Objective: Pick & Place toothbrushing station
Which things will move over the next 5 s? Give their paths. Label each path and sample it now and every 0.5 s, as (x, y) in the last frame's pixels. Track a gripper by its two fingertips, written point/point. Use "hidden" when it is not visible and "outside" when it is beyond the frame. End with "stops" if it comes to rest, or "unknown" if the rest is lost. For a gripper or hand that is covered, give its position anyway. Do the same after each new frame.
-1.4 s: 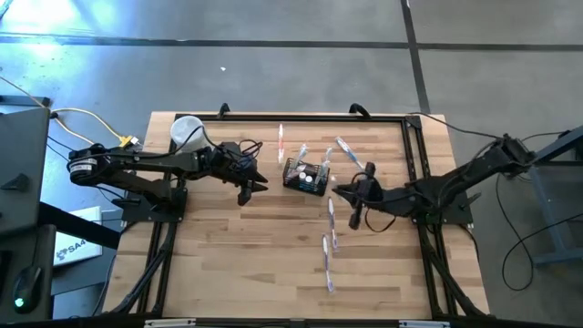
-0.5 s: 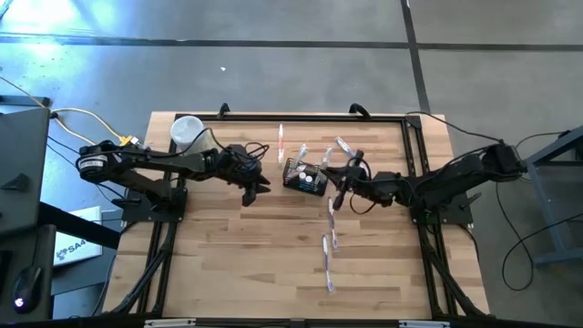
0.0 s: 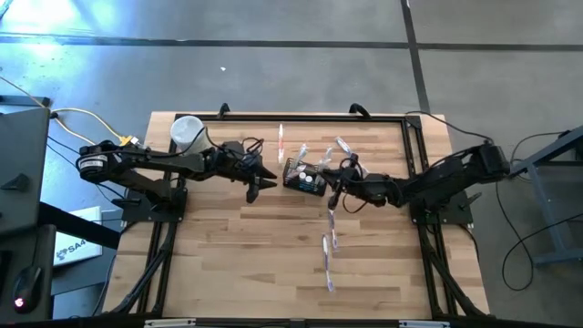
robot's left gripper: (277, 178)/(277, 185) (278, 178)/(278, 184) (277, 178)/(278, 185) (277, 178)/(277, 185) (277, 178)/(277, 185) (276, 179)/(276, 186) (276, 179)/(276, 186) (274, 181)/(275, 187) (274, 181)/(275, 187) (274, 182)/(274, 189) (276, 206)/(275, 212)
robot's right gripper: (318, 172)/(318, 172) (315, 171)/(315, 170) (315, 175)/(317, 172) (313, 180)/(317, 171) (319, 178)/(324, 166) (334, 212)/(334, 201) (337, 221)/(339, 211) (328, 220)/(335, 212) (333, 220)/(339, 212) (342, 218)/(342, 217) (351, 220)/(351, 219)

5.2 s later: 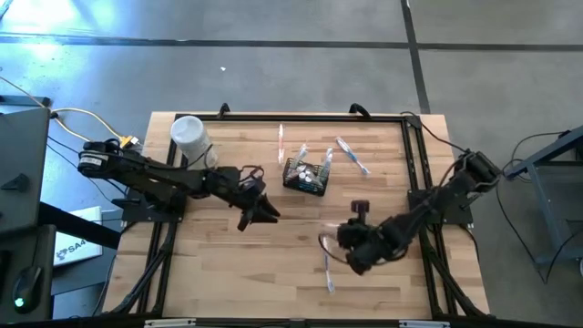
wrapped purple toothbrush: (339, 234) (324, 230) (313, 225) (307, 219) (303, 211) (303, 214) (304, 217) (308, 214) (305, 207) stops
robot's left gripper: (280, 215)/(278, 221) (283, 217)/(281, 222) (284, 218)/(280, 226) (285, 218)/(280, 228) (289, 222)/(285, 232) (296, 231)/(292, 240) (294, 235)/(293, 237) (295, 232)/(294, 233) (300, 217)/(300, 218) (298, 211)/(299, 212) (297, 210)/(297, 211)
robot's right gripper: (343, 224)/(344, 224) (316, 233)/(316, 232) (307, 228)/(306, 227) (304, 222)/(304, 221) (296, 215)/(296, 215) (297, 217)/(297, 217) (297, 220)/(297, 220) (301, 244)/(300, 240) (320, 233)/(324, 227) (321, 221)/(327, 212) (307, 223)/(311, 213)

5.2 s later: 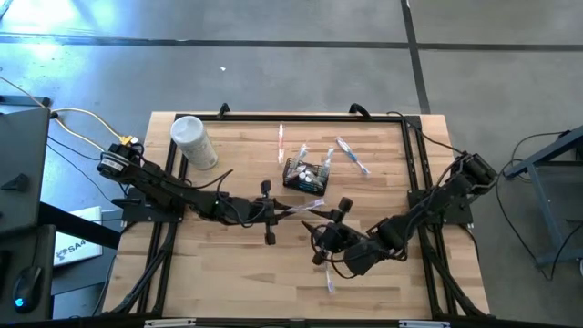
wrapped purple toothbrush: (301, 208) (301, 206) (300, 207) (300, 208) (303, 212) (330, 197) (339, 182) (328, 176) (319, 176) (312, 174) (310, 172)
robot's left gripper: (297, 210)/(297, 211) (297, 207)/(297, 209) (298, 208)/(298, 210) (297, 209)/(298, 210) (297, 207)/(297, 212) (295, 197)/(298, 216) (293, 193)/(297, 213) (280, 185)/(286, 203) (277, 184)/(283, 203) stops
robot's right gripper: (303, 220)/(308, 210) (310, 224)/(315, 214) (305, 212)/(310, 202) (302, 213)/(306, 204) (303, 212)/(303, 211) (324, 205)/(325, 204) (333, 179)/(333, 179) (329, 172)/(330, 171) (323, 178)/(323, 177) stops

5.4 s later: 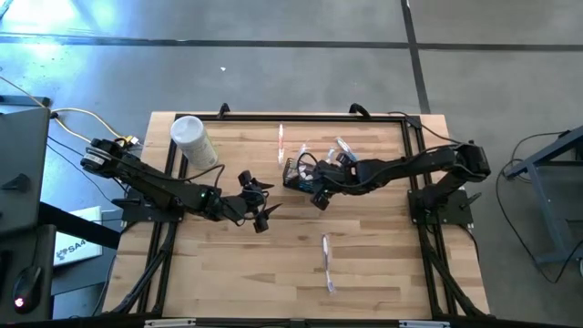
wrapped purple toothbrush: (312, 173) (320, 169) (324, 169) stops
wrapped blue toothbrush: (353, 156) (353, 156) (353, 156) (353, 156) (353, 156) (353, 156) (354, 157) (356, 158) (372, 165) (371, 178) (342, 194)
robot's left gripper: (275, 186)/(281, 204) (275, 186)/(281, 204) (275, 187)/(281, 206) (275, 191)/(280, 209) (272, 193)/(277, 211) (272, 192)/(277, 211) (273, 192)/(277, 211) (273, 195)/(277, 214) (279, 200)/(279, 219) (281, 227)/(278, 245) (292, 229)/(293, 241)
robot's right gripper: (318, 182)/(322, 176) (321, 179)/(326, 172) (360, 179)/(365, 172) (363, 157)/(369, 151) (360, 160)/(369, 153) (356, 166)/(366, 160) (360, 170)/(367, 166) (369, 168)/(369, 168) (388, 172)/(388, 172) (375, 192)/(375, 192) (338, 229)/(338, 228)

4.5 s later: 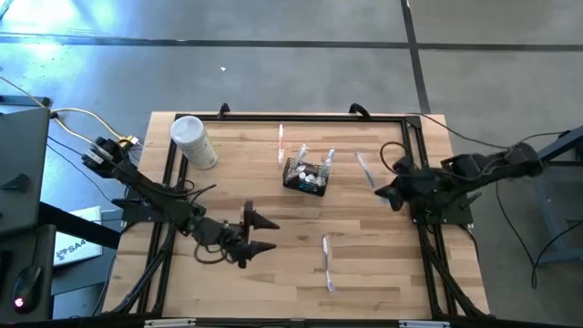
wrapped blue toothbrush: (371, 178) (342, 194) (312, 210) (312, 216) (312, 221) (311, 221) (311, 220) (306, 221) (281, 188) (276, 164) (275, 146)
robot's left gripper: (281, 227)/(278, 245) (292, 229)/(293, 241) (311, 234)/(308, 235) (314, 227)/(311, 226) (319, 222)/(315, 222) (320, 222)/(316, 221) (316, 216)/(316, 216) (310, 214)/(310, 214) (280, 187)/(280, 188) (273, 162)/(273, 163) (280, 153)/(280, 154)
robot's right gripper: (375, 192)/(375, 192) (338, 229)/(338, 228) (318, 230)/(318, 230) (318, 235)/(318, 235) (319, 238)/(319, 238) (320, 239)/(320, 239) (319, 239)/(319, 236) (329, 245)/(325, 230) (332, 240)/(329, 225) (329, 229)/(327, 211) (325, 227)/(324, 209)

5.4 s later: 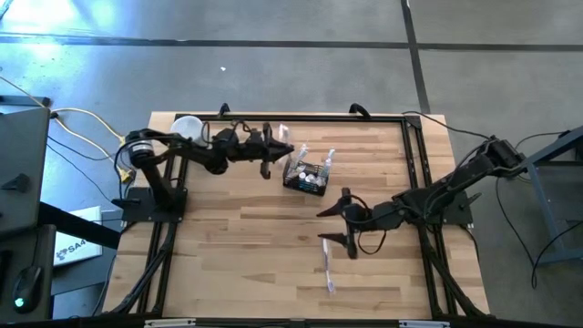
wrapped blue toothbrush: (288, 149) (289, 152) (290, 157) (291, 159) (293, 160) (294, 160) (295, 160) (297, 160) (298, 160) (299, 158) (299, 155)
robot's left gripper: (294, 149)/(294, 150) (295, 150)/(295, 151) (296, 156)/(296, 157) (297, 162)/(297, 162) (297, 161)/(297, 165) (297, 161)/(297, 165) (301, 161)/(300, 165) (301, 160)/(301, 164) (301, 156)/(301, 167) (299, 153)/(301, 163) (299, 149)/(301, 159)

